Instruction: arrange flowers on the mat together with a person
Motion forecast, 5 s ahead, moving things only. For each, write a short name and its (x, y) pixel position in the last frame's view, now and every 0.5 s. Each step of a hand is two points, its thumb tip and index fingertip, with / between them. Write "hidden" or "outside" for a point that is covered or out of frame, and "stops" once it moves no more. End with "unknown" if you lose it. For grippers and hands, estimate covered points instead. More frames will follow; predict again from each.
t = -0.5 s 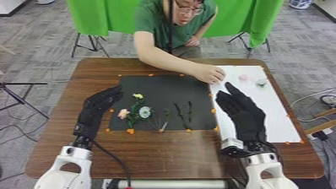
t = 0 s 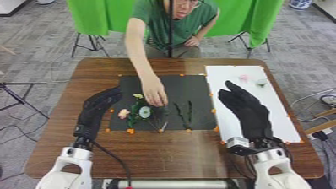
pale blue-white flower head: (261, 82) hidden hidden hidden (261, 82) hidden hidden (249, 56) (191, 75) (178, 85) (181, 92)
right robot hand: (219, 93)/(227, 81) (226, 88)/(230, 78) (233, 84)/(233, 75) (246, 81)/(250, 70) (259, 78)/(267, 65) (262, 81)/(268, 68) (261, 86)/(265, 73) (252, 64)/(253, 53) (190, 76)/(190, 66) (177, 86)/(177, 75) (180, 93)/(179, 82)
human hand on the left: (163, 99)/(166, 104) (160, 70)/(162, 76) (156, 42)/(159, 48) stops

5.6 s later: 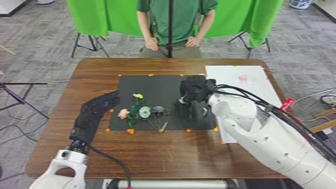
light pink flower head: (244, 78) (244, 78) (244, 78) (244, 78) (244, 78) hidden hidden (196, 109) stops
right robot hand: (183, 101)/(182, 91) (199, 98)/(204, 85) (215, 95)/(227, 78) (227, 93)/(244, 74) (228, 96)/(243, 77) (227, 97)/(241, 78) (224, 96)/(236, 79) (219, 95)/(228, 78) stops
human hand on the left: (156, 43)/(158, 49) (157, 43)/(158, 49) (157, 43)/(158, 49) (160, 42)/(161, 49) (174, 39)/(176, 46) (220, 65)/(226, 68) (229, 79)/(236, 81) (207, 94)/(210, 98) (189, 92)/(191, 97) (176, 71)/(177, 77) (163, 50)/(164, 57)

